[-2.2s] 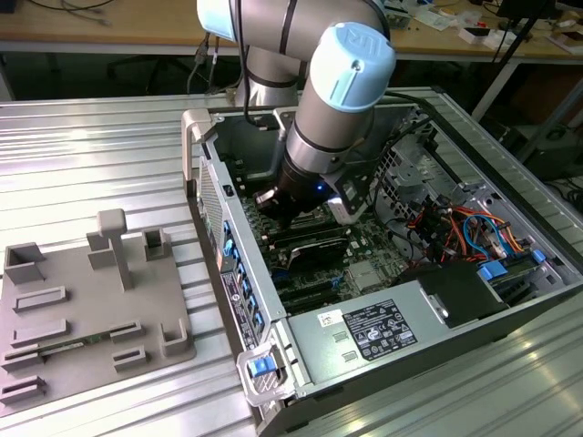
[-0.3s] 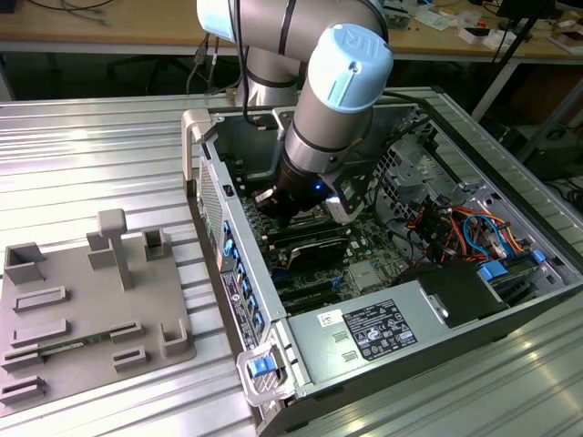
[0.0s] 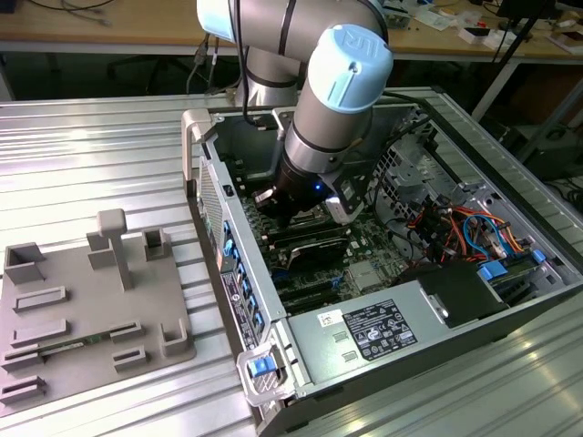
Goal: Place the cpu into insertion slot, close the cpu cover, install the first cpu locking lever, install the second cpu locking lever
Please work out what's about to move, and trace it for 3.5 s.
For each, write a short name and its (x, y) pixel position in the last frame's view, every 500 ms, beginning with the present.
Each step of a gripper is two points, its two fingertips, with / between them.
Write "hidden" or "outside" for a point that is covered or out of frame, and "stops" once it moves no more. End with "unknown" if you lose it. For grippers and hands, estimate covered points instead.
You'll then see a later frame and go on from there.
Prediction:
gripper: (285, 219)/(285, 219) (285, 219)/(285, 219) (285, 220)/(285, 220) (286, 220)/(285, 220) (287, 216)/(286, 216) (288, 210)/(288, 210) stops

